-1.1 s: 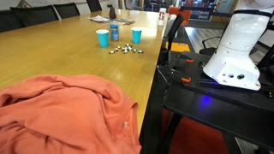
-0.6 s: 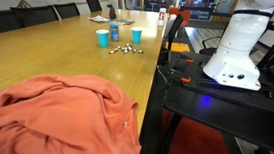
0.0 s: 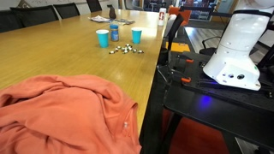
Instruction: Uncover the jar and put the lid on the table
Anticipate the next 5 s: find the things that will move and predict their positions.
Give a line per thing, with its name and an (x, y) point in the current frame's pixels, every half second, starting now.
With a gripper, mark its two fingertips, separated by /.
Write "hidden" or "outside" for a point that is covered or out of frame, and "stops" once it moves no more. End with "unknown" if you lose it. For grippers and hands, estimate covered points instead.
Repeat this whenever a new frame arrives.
gripper: outside outside outside outside (122, 6)/(113, 5) (121, 17)/(112, 17) (120, 20)/(111, 22) (119, 23)/(110, 24) (119, 24)/(110, 26) (117, 25)/(110, 26) (116, 23)/(109, 24)

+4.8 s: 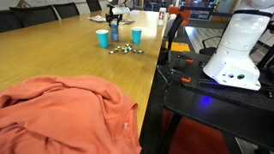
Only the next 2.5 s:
blue jar lid: (114, 26) (111, 18) (105, 22) (100, 35) (98, 49) (98, 53)
gripper: (117, 25)/(110, 26) (114, 17)/(106, 18) (108, 16)/(102, 19) (101, 34)/(96, 38) (96, 46)/(94, 51) (98, 50)/(98, 58)

